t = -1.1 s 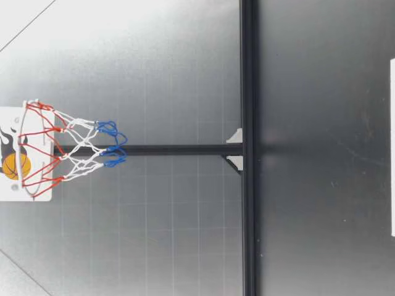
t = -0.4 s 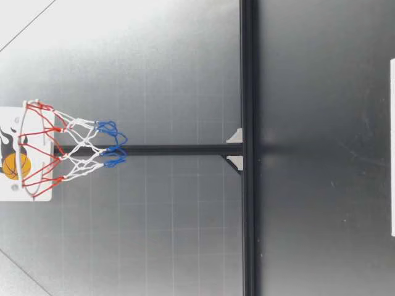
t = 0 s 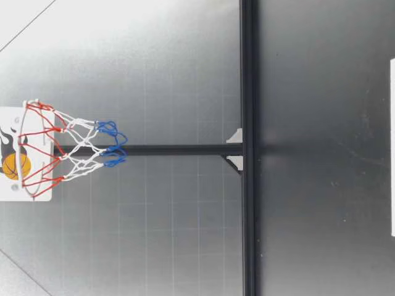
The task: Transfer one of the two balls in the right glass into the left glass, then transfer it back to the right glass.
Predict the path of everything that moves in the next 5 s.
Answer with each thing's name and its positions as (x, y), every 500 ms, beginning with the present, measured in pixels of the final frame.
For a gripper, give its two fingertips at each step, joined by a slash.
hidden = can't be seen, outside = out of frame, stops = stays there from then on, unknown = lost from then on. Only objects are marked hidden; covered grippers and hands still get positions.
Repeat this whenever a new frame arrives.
clear plastic glass: hidden (22, 28) (24, 81) (22, 112) (15, 123) (6, 133) (3, 139) (4, 139) (12, 128) (44, 75) (53, 48)
clear plastic glass: hidden (80, 291) (106, 236) (120, 192) (120, 173) (122, 155) (118, 152) (118, 152) (119, 163) (107, 220) (43, 261)
cream ball with dark markings: hidden (1, 33) (6, 83) (8, 116) (5, 133) (2, 137) (1, 142) (62, 156) (110, 180) (95, 238) (21, 272)
white ridged ball: hidden (30, 16) (29, 70) hidden hidden hidden hidden hidden hidden (62, 75) (82, 39)
white ridged ball: hidden (122, 295) (147, 238) (162, 191) (163, 169) (164, 149) (161, 144) (161, 146) (162, 158) (146, 211) (64, 255)
left gripper: outside (54, 281)/(74, 255) (89, 195)/(101, 185) (106, 138)/(115, 138) (105, 113)/(116, 118) (106, 94)/(117, 104) (102, 90)/(114, 101) (102, 90)/(115, 101) (103, 102)/(115, 111) (94, 166)/(96, 162) (31, 225)/(19, 217)
right gripper: outside outside (2, 154)/(7, 147) (9, 165)/(16, 156) (22, 183)/(30, 173) (15, 187)/(26, 173) (17, 192)/(26, 176) (21, 191)/(29, 179) (25, 179)/(28, 170) (24, 123)/(22, 116) (17, 99)/(47, 102)

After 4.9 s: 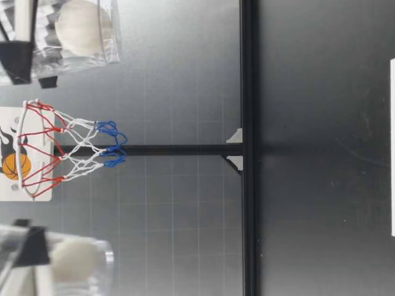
clear plastic glass: (52, 36) (55, 96) (63, 151) (71, 165) (78, 169) (85, 173) (86, 174) (99, 154) (98, 46) (82, 5) (77, 1)
clear plastic glass: (49, 265) (16, 243) (7, 198) hidden hidden hidden hidden (40, 225) hidden hidden hidden
cream ball with dark markings: (25, 281) (5, 239) hidden hidden hidden hidden hidden (88, 176) (93, 63) (76, 7) (69, 1)
white ridged ball: (83, 28) (78, 85) (90, 139) (102, 157) (113, 166) (122, 174) (123, 175) (146, 146) (146, 40) (127, 0) hidden
white ridged ball: (75, 260) (19, 234) hidden hidden hidden hidden hidden (54, 233) hidden hidden hidden
left gripper: (38, 227)/(23, 220) (6, 215)/(4, 209) (0, 188)/(0, 182) (1, 176)/(4, 171) (2, 169)/(9, 165) (3, 163)/(12, 160) (5, 163)/(14, 160) (6, 196)/(22, 182) (34, 295)/(26, 281) outside outside
right gripper: (21, 84)/(49, 87) (3, 158)/(38, 162) (0, 215)/(45, 220) (5, 230)/(57, 232) (12, 236)/(70, 233) (20, 241)/(81, 234) (23, 242)/(83, 234) (51, 216)/(107, 215) (74, 90)/(104, 111) (59, 25)/(77, 54) (48, 7)/(67, 38)

